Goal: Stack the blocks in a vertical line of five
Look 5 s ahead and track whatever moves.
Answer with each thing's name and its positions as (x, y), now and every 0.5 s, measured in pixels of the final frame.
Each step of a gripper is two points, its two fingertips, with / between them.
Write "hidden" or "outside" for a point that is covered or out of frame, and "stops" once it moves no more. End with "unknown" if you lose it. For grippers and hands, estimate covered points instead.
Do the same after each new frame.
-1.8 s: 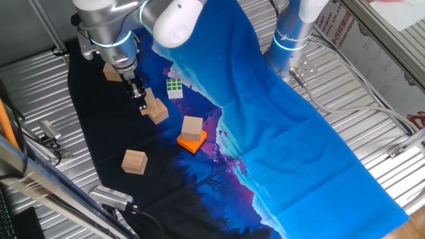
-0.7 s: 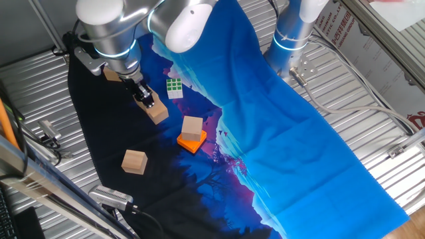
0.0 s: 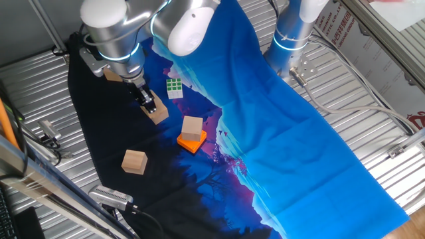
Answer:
gripper: (151, 110)/(142, 99) (153, 108)/(145, 97) (153, 108)/(144, 98) (156, 106)/(141, 90) (149, 87)/(132, 73) (144, 79)/(130, 70) (134, 73)/(128, 71) (130, 74)/(126, 72) (130, 74)/(125, 72) (137, 81)/(133, 78) (153, 89)/(149, 86)

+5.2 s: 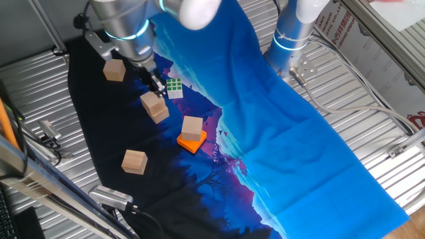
gripper: (160, 95)/(157, 91) (164, 99)/(160, 95) (153, 91)/(151, 89) (142, 74)/(138, 71) (128, 63)/(124, 61) (108, 69)/(98, 65) (112, 69)/(92, 61) (112, 68)/(90, 62) (120, 67)/(96, 63) (123, 69)/(99, 64) (125, 67)/(101, 63)

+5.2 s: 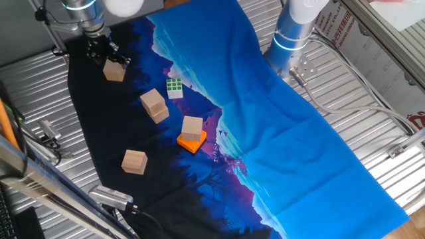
wooden block: (114, 70) (114, 70) (114, 70) (114, 70) (114, 70) (113, 70) (111, 66) (108, 66) (112, 67) (118, 71) (129, 79)
gripper: (124, 67)/(100, 63) (124, 67)/(99, 65) (124, 68)/(99, 67) (123, 68)/(98, 65) (120, 71)/(101, 69) (119, 71)/(103, 69) (116, 68)/(102, 65) (113, 68)/(99, 65) (114, 71)/(101, 66) (122, 70)/(110, 62) (132, 79)/(123, 69)

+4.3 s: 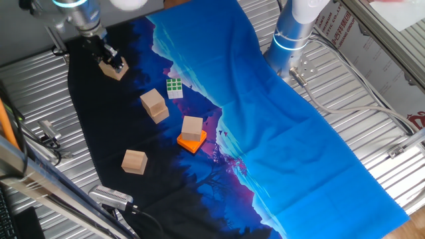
wooden block: (114, 68) (125, 76) (135, 84) (146, 92) stops
gripper: (118, 69)/(105, 63) (128, 74)/(117, 64) (139, 88)/(130, 77) (146, 96)/(138, 85) (148, 94)/(140, 83) (149, 97)/(141, 86) (148, 99)/(140, 87) (152, 100)/(138, 81) (157, 107)/(144, 85) (158, 118)/(146, 93) (162, 125)/(155, 99)

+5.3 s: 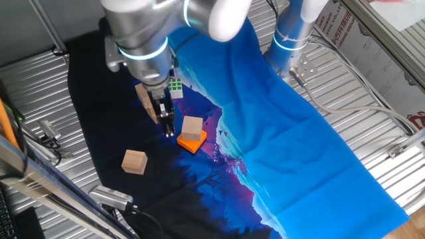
gripper: (170, 133)/(165, 106) (168, 132)/(163, 105) (166, 120)/(156, 95) (153, 97)/(134, 76) (145, 82)/(124, 65) (146, 88)/(125, 70) (163, 112)/(148, 90) (181, 130)/(175, 110) (187, 143)/(183, 123) (187, 143)/(182, 122) (188, 142)/(182, 115)

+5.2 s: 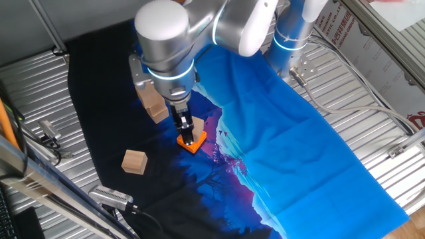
gripper: (189, 142)/(180, 115) (192, 138)/(178, 119) (199, 133)/(172, 120) (200, 129)/(170, 124) (200, 128)/(170, 125) (200, 132)/(171, 121) (197, 130)/(172, 113) stops

